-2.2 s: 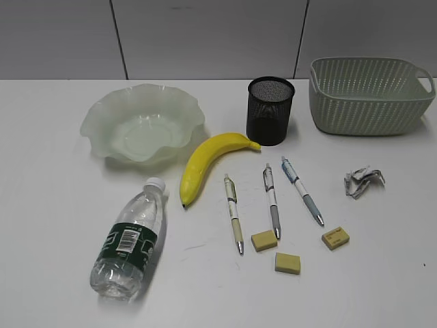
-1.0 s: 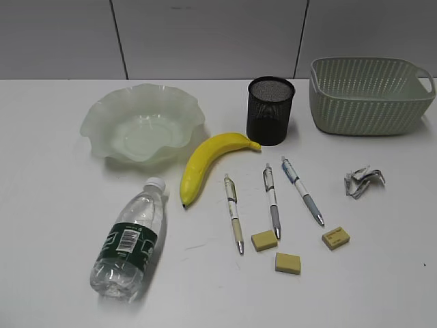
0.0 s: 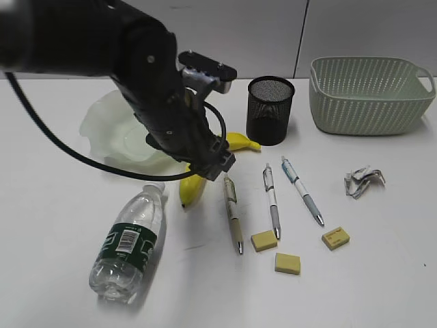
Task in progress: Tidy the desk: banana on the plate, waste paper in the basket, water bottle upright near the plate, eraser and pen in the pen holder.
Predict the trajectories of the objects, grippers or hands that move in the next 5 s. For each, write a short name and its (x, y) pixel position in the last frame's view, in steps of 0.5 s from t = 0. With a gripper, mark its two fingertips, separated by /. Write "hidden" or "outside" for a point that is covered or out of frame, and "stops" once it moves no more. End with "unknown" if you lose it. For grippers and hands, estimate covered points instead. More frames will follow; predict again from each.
yellow banana: (210, 159) (210, 159) (210, 159) (216, 153) (203, 113) (144, 96) (150, 117) stops
robot's left gripper: (187, 157)/(214, 173) (185, 161)/(213, 179) (183, 171)/(203, 184) (184, 166)/(200, 175) (172, 121)/(190, 129) (115, 110)/(133, 114) (117, 101)/(145, 108) outside/(12, 112) outside stops

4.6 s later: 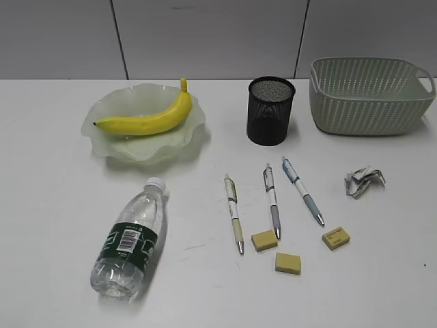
crumpled waste paper: (363, 182) (363, 182) (367, 184) (370, 185) (372, 187) hidden hidden hidden hidden hidden hidden
robot's left gripper: outside outside outside outside outside outside outside outside outside outside outside/(19, 148)
robot's right gripper: outside outside (384, 158)/(421, 177) (369, 167)/(398, 186) (382, 175)/(384, 176) outside (386, 43)/(421, 48) outside outside outside outside

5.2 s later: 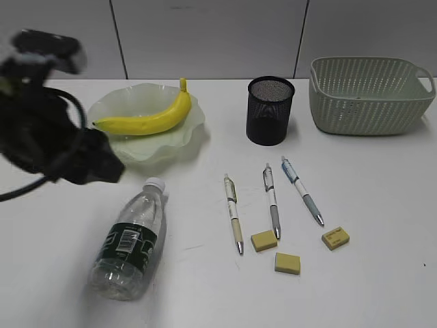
clear water bottle with green label: (130, 241) (128, 242) (128, 206) (131, 149) (133, 147) (137, 165) (138, 167) (139, 170) (134, 175) (126, 183) (126, 183)
robot's left gripper: (84, 161)/(115, 173) (124, 198)/(160, 210) (135, 206)/(160, 213) (123, 124)/(149, 129) (125, 122)/(150, 129) (136, 138)/(159, 152) (138, 144)/(161, 160) (140, 143)/(162, 159) (134, 150)/(157, 166) (128, 158)/(158, 179) (97, 87)/(137, 108)

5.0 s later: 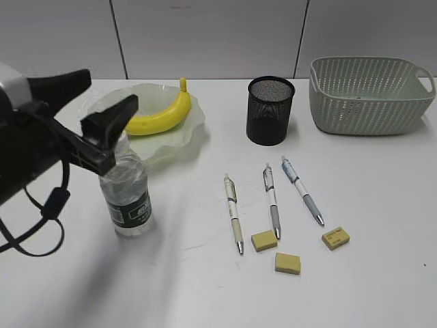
blue and white pen: (302, 191) (302, 191) (302, 191) (302, 191) (302, 191) (302, 191) (302, 191) (303, 191) (306, 193) (310, 89) (292, 43)
robot's left gripper: (92, 80)/(132, 101) outside/(21, 84) outside outside stops
robot's right gripper: outside outside outside outside outside outside (331, 164)/(353, 159) (288, 175)/(312, 171) (292, 173)/(299, 172) (301, 99)/(309, 99) outside

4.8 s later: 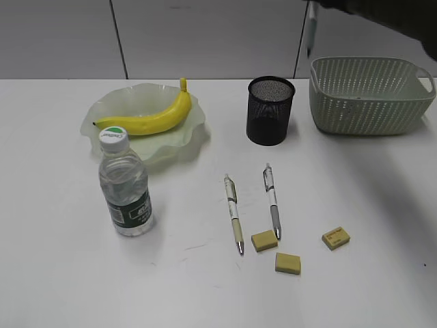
blue and white pen: (312, 18) (275, 69) (263, 101) stops
beige and white pen: (234, 213) (234, 213) (234, 213) (234, 213) (234, 213) (234, 213) (234, 213) (238, 201) (272, 101) (297, 20) (281, 67)
robot's left gripper: outside outside outside outside outside (230, 124)/(257, 141) (214, 178)/(244, 184) (224, 191)/(239, 194) (251, 141)/(258, 142) outside (281, 41)/(292, 44)
robot's right gripper: outside (273, 58)/(285, 56) (301, 15)/(333, 7) outside outside stops

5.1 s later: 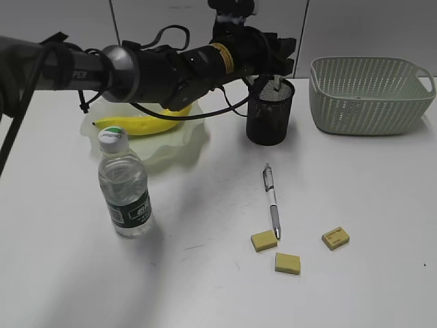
beige and white pen: (278, 78) (268, 100) stops
grey and white pen: (272, 201) (272, 201) (272, 201) (272, 201) (272, 201) (272, 201) (272, 201) (281, 169) (288, 79) (287, 57) (279, 80)
robot's left gripper: (277, 42)/(294, 47) (199, 2)/(217, 9) outside outside stops
robot's right gripper: outside outside outside outside outside (330, 149)/(353, 145) (257, 173)/(282, 170) (273, 165)/(280, 164) outside (274, 56)/(294, 53) (376, 73)/(409, 63)

